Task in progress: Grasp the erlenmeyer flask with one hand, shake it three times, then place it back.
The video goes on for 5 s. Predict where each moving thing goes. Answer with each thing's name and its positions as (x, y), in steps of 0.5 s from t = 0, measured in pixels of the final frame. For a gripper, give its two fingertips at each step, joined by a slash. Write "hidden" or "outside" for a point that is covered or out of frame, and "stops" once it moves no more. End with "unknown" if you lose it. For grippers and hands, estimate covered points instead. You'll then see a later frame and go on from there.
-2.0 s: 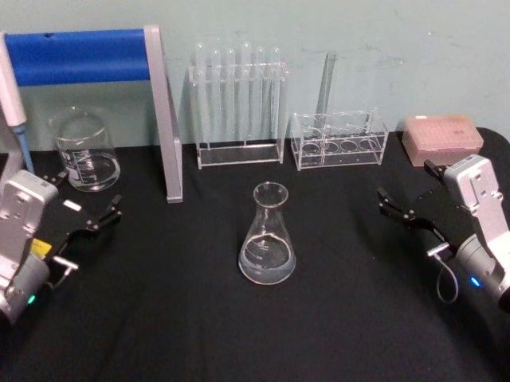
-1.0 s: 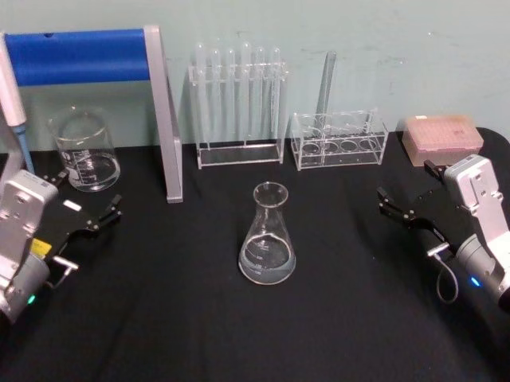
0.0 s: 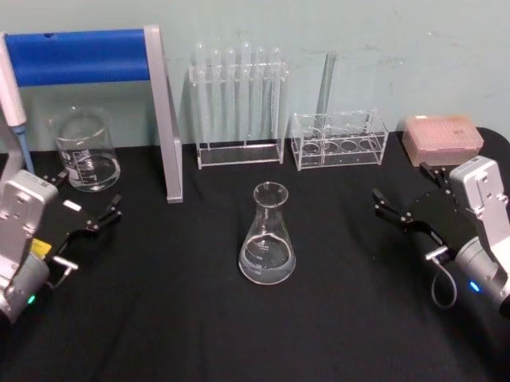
glass erlenmeyer flask: (268, 238) (268, 238) (268, 238) (268, 238) (268, 238) (268, 238) (268, 238) (268, 238) (269, 237) (274, 218) (263, 217)
robot's right gripper: (378, 192)/(423, 166) (349, 208)/(393, 183) (302, 229)/(343, 200) (277, 233)/(315, 201) (261, 228)/(298, 196) (249, 220)/(286, 189) (246, 216)/(284, 186) (249, 213)/(279, 189) (256, 207)/(273, 194) (263, 187)/(282, 174) (267, 166)/(287, 152)

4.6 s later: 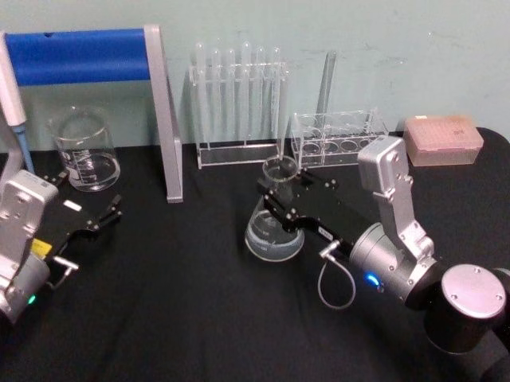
glass erlenmeyer flask: (276, 213) (260, 218) (243, 223) (227, 228) (202, 245) (224, 230) (286, 193) (325, 174) (309, 179) (252, 208) (217, 235)
robot's right gripper: (264, 181)/(283, 167) (268, 166)/(287, 152) (260, 172)/(280, 159) (211, 196)/(230, 180) (173, 221)/(192, 202) (207, 197)/(226, 181) (285, 153)/(306, 143) (330, 136)/(351, 128) (298, 145)/(319, 136) (236, 176)/(256, 162) (195, 207)/(213, 190)

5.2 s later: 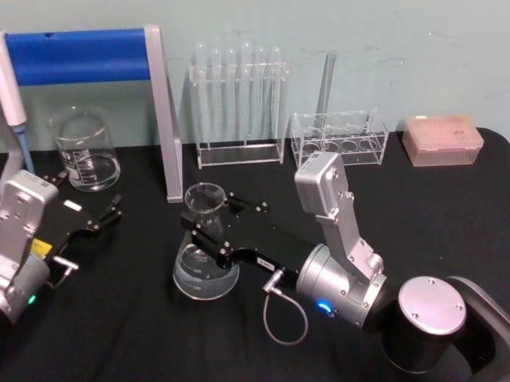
glass erlenmeyer flask: (206, 246) (255, 213) (306, 185) (318, 179) (278, 200) (237, 225) (237, 225) (281, 200) (311, 183) (295, 190) (280, 198)
robot's right gripper: (188, 214)/(206, 196) (234, 181)/(254, 167) (303, 147)/(324, 137) (326, 139)/(347, 131) (265, 164)/(285, 152) (220, 194)/(239, 178) (212, 199)/(231, 183) (274, 161)/(294, 150) (324, 141)/(345, 132) (310, 146)/(331, 137) (271, 162)/(291, 150)

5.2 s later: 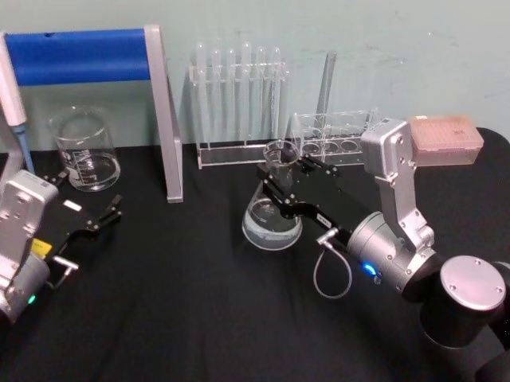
glass erlenmeyer flask: (275, 201) (271, 205) (266, 215) (262, 225) (258, 235) (255, 244) stops
robot's right gripper: (263, 167)/(283, 154) (260, 173)/(279, 161) (253, 184)/(272, 171) (245, 203)/(264, 189) (243, 210)/(261, 197) (242, 213)/(260, 199) (241, 214)/(262, 198) (233, 221)/(271, 192) (235, 226)/(273, 195) (254, 242)/(290, 207) (296, 239)/(334, 206)

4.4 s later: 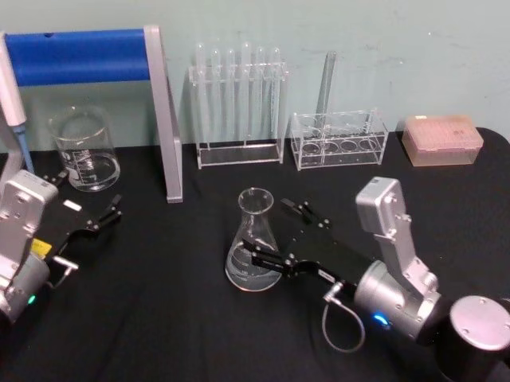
robot's right gripper: (248, 238)/(285, 204) (286, 246)/(323, 212) (328, 201)/(373, 177) (332, 191)/(378, 169) stops

